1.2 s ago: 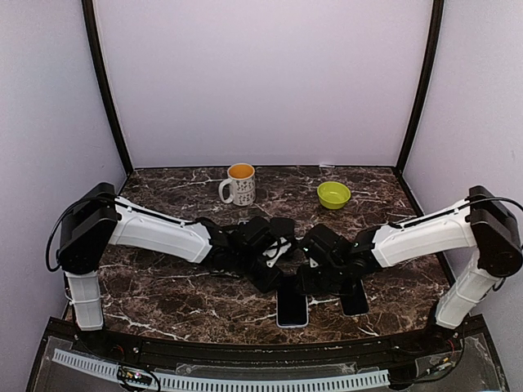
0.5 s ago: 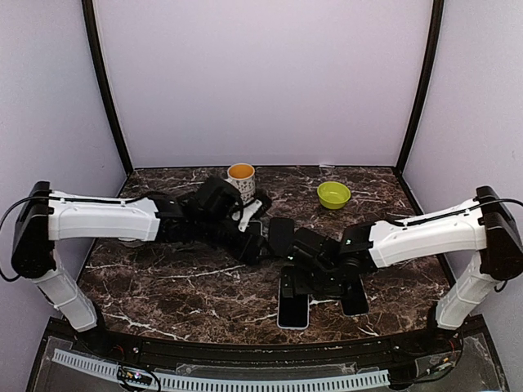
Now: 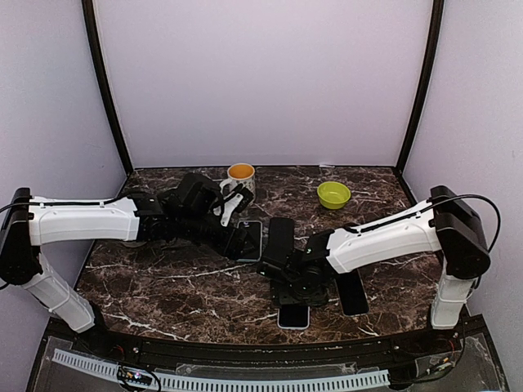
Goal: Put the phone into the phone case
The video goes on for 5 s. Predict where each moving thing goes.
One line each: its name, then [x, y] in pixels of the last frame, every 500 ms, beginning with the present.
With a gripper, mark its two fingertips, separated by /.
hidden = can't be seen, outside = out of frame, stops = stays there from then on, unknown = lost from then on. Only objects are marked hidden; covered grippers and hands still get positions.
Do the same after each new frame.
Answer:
black phone in light case: [293, 302] [295, 302] [293, 300] [290, 260] [287, 257] [281, 259] [264, 275] [262, 276] [266, 277] [271, 272] [275, 277]
robot's left gripper: [240, 237]/[257, 248] [238, 236]/[256, 247] [243, 254]/[260, 263] [259, 240]/[273, 245] [279, 236]/[283, 238] [272, 245]/[275, 247] [259, 265]/[260, 271] [257, 266]/[257, 271] [254, 263]/[256, 279] [260, 279]/[260, 281] [247, 249]/[253, 269]
robot's right gripper: [278, 300]/[310, 298] [281, 302]/[308, 299] [280, 297]/[305, 291] [276, 258]/[301, 250] [274, 257]/[299, 244] [273, 260]/[303, 239] [274, 262]/[284, 241] [267, 270]/[268, 258] [269, 266]/[269, 264] [273, 253]/[273, 250] [283, 259]/[283, 257]

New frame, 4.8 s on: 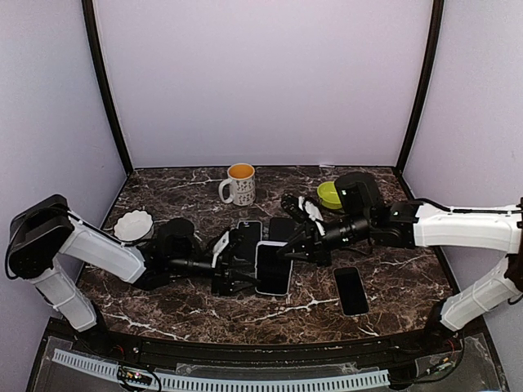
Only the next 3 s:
black phone in light case: [274, 269] [278, 291] [282, 302] stops
robot's left gripper: [256, 265]/[258, 283] [235, 244]/[245, 261] [229, 250]/[243, 264] [231, 261]/[245, 277] [223, 253]/[240, 268] [203, 224]/[226, 237] [124, 188]/[153, 189]
robot's right gripper: [279, 253]/[279, 251] [282, 274]/[282, 273] [292, 277]/[300, 275] [306, 276]/[314, 274] [303, 284]/[309, 282] [312, 230]/[334, 226] [397, 193]/[424, 199]

